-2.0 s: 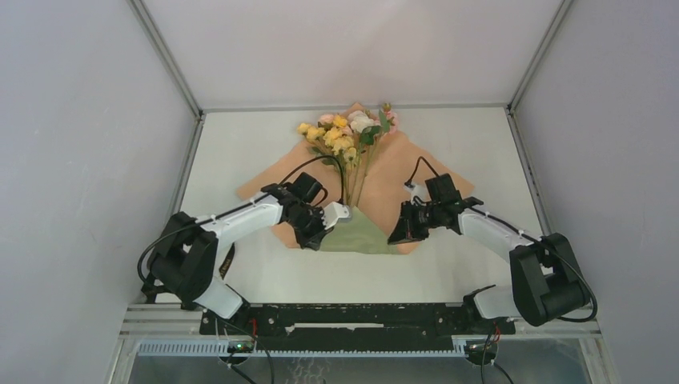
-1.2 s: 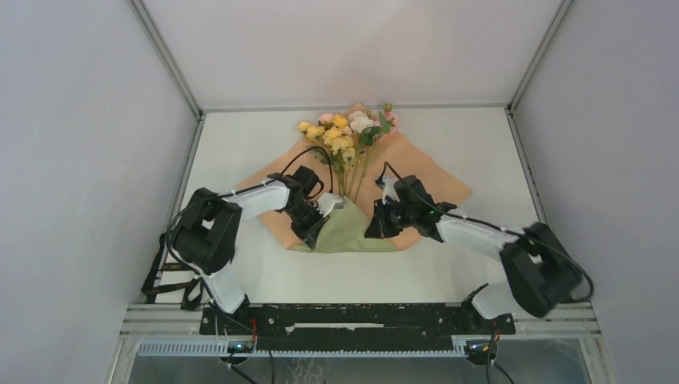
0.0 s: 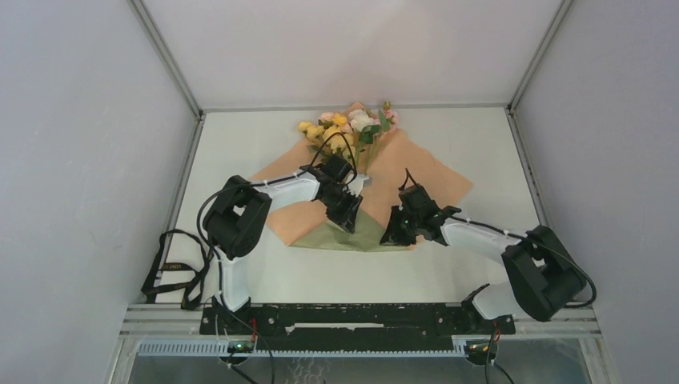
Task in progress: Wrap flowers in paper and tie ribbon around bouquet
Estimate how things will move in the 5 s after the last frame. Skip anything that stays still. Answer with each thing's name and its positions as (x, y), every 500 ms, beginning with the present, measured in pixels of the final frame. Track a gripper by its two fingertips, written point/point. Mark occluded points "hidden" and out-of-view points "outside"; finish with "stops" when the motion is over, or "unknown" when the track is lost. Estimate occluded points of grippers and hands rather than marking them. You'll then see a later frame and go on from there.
bunch of flowers: (351, 143) (351, 143) (351, 143) (348, 141) (345, 139) (344, 138) (343, 138) stops
green and orange wrapping paper: (356, 189) (356, 189) (356, 189) (354, 184) (352, 180) (353, 180) (353, 179) (343, 176) (326, 178) (318, 177) (317, 175)
robot's left gripper: (350, 230)/(353, 232) (353, 230)/(356, 231) (354, 230)/(357, 231) (357, 224)/(360, 225) (360, 223)/(363, 223) (362, 222)/(365, 223) (362, 221)/(364, 222) (356, 211)/(359, 212) (355, 211)/(359, 212) (308, 181)/(322, 181) (320, 179)/(333, 175)
robot's right gripper: (381, 243)/(383, 243) (398, 241)/(409, 251) (398, 248)/(404, 253) (403, 232)/(403, 232) (391, 218)/(407, 223) (380, 234)/(395, 245) (397, 234)/(397, 234) (390, 215)/(390, 215) (361, 226)/(361, 226) (356, 233)/(356, 233) (355, 232)/(355, 232)

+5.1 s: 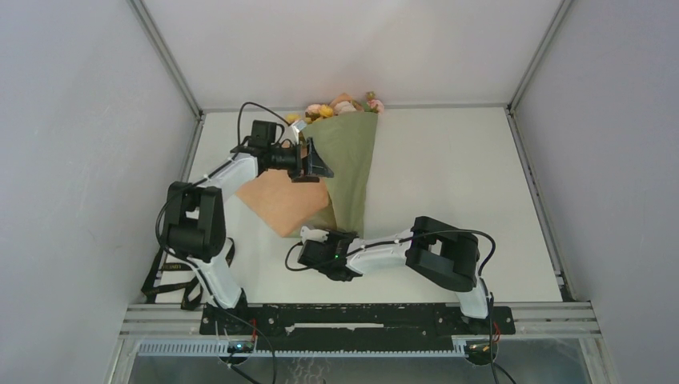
bunch of flowers: (338, 137) (338, 137) (337, 135) (337, 135) (337, 135) (341, 136) (359, 147) (363, 148) stops
green and orange wrapping paper: (317, 175) (317, 175) (316, 177) (316, 177) (316, 177) (319, 180) (338, 193) stops
robot's left gripper: (320, 180)/(333, 175) (336, 184)/(336, 184) (319, 196)/(319, 196) (318, 196)/(318, 196) (317, 196)/(317, 196) (319, 197)/(319, 197) (349, 214)/(349, 214) (353, 216)/(353, 216) (351, 216)/(351, 216) (349, 214)/(349, 214) (329, 205)/(344, 206)
robot's right gripper: (355, 232)/(355, 232) (355, 232)/(355, 232) (353, 238)/(361, 225) (350, 220)/(354, 219) (354, 213)/(370, 217) (358, 207)/(358, 207) (387, 226)/(387, 226) (377, 235)/(380, 234) (364, 255)/(364, 255) (356, 204)/(356, 204) (361, 215)/(361, 215)

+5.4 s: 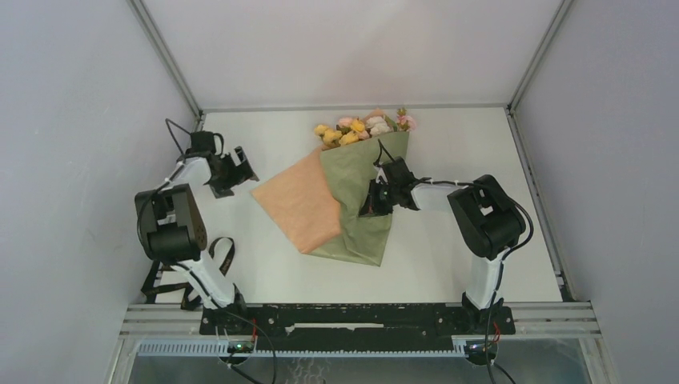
green and orange wrapping paper: (339, 197) (341, 197) (346, 197) (353, 196) (359, 194) (366, 191) (365, 191) (365, 194) stops
robot's left gripper: (237, 192)/(259, 180) (274, 188)/(289, 178) (297, 196)/(297, 196) (353, 169)/(353, 169) (367, 179)/(367, 179) (366, 188)/(366, 188) (386, 186)/(386, 186) (386, 194)/(386, 194) (385, 196)/(385, 196) (384, 195)/(384, 195) (376, 181)/(391, 188)
robot's right gripper: (360, 215)/(360, 215) (361, 215)/(361, 215) (360, 217)/(360, 217) (358, 217)/(358, 217) (360, 220)/(360, 220) (383, 208)/(390, 212) (376, 215)/(376, 215) (381, 222)/(382, 223) (392, 205)/(407, 211) (373, 218)/(390, 219) (391, 218)/(391, 218)

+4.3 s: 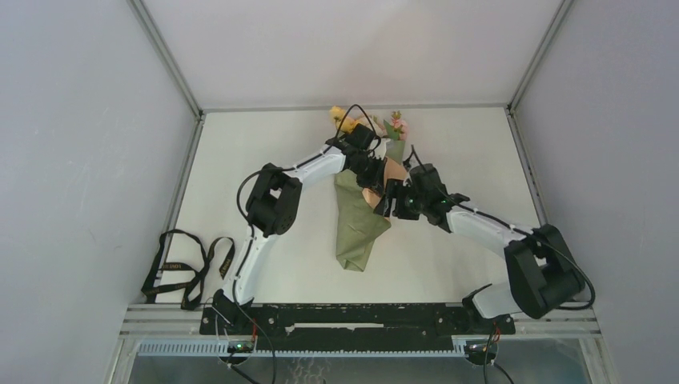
bunch of flowers: (368, 148) (368, 148) (367, 148) (366, 150) (366, 150) (364, 151) (357, 154) stops
black ribbon: (185, 269) (185, 269) (185, 269) (185, 269) (185, 269) (185, 269) (185, 269) (185, 269) (187, 267) (190, 264) (202, 262)
robot's left gripper: (384, 195)/(384, 195) (381, 193)/(388, 195) (372, 182)/(376, 188) (376, 243)/(377, 256) (378, 241)/(378, 257) (377, 240)/(377, 260) (376, 242)/(375, 262) (350, 223)/(353, 248) (198, 227)/(221, 237) (214, 239)/(217, 240) (264, 176)/(264, 176)
robot's right gripper: (376, 211)/(393, 213) (388, 220)/(388, 220) (393, 220)/(393, 220) (396, 218)/(397, 218) (423, 192)/(433, 200) (389, 190)/(406, 203) (382, 198)/(384, 200) (381, 202)/(381, 202) stops

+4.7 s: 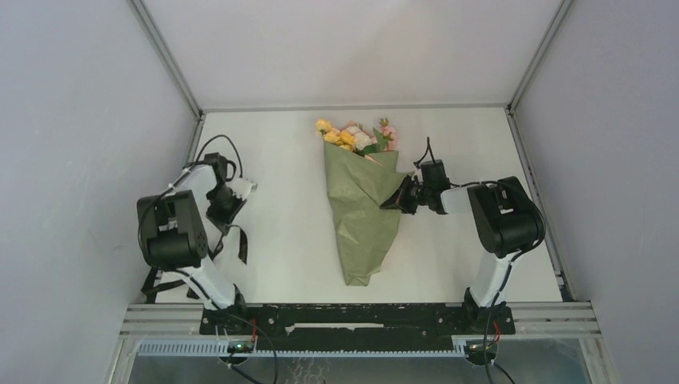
bunch of flowers: (356, 157) (356, 156) (355, 154) (352, 152) (349, 150) (346, 153) (344, 157) (337, 165) (327, 176) (324, 181) (326, 181)
green and orange wrapping paper: (363, 205) (364, 203) (365, 200) (362, 197) (356, 194) (354, 197) (351, 200) (345, 207) (337, 219) (334, 230) (337, 230)
black ribbon: (191, 263) (212, 261) (233, 259) (253, 262) (272, 269) (287, 272) (297, 275) (297, 275) (297, 274) (296, 271) (304, 253)
robot's left gripper: (227, 233)/(227, 233) (273, 126)/(273, 126) (325, 228)/(325, 228) (392, 270)/(392, 270) (401, 264)/(398, 269) (398, 237)/(390, 268) (277, 180)/(291, 210) (175, 244)/(200, 249) (189, 281)/(197, 282) (222, 231)/(222, 231) (339, 219)/(339, 219)
robot's right gripper: (382, 206)/(382, 206) (386, 203)/(386, 203) (386, 202)/(386, 202) (378, 188)/(378, 188) (371, 181)/(371, 181) (371, 183)/(371, 183) (366, 188)/(366, 188) (356, 195)/(356, 195) (351, 211)/(351, 211) (353, 221)/(353, 221) (354, 225)/(354, 225)

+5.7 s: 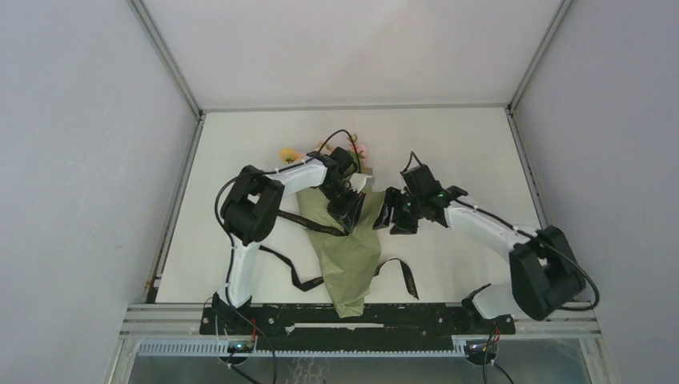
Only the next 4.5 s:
black ribbon: (312, 254) (312, 254) (312, 254) (367, 235) (346, 231) (333, 241) (335, 240) (344, 232) (346, 227) (346, 226)
robot's left gripper: (352, 232)/(352, 232) (352, 232)/(352, 232) (352, 232)/(352, 232) (350, 230)/(350, 230) (350, 230)/(350, 230) (349, 224)/(349, 224) (332, 205)/(332, 205) (356, 207)/(356, 207) (364, 187)/(364, 187) (355, 186)/(355, 186)
robot's right gripper: (375, 227)/(390, 232) (391, 257)/(411, 259) (404, 267)/(404, 267) (499, 167)/(499, 167) (374, 146)/(374, 146) (349, 224)/(349, 224) (347, 212)/(347, 212) (332, 194)/(339, 197) (348, 184)/(357, 188) (364, 183)/(372, 187)

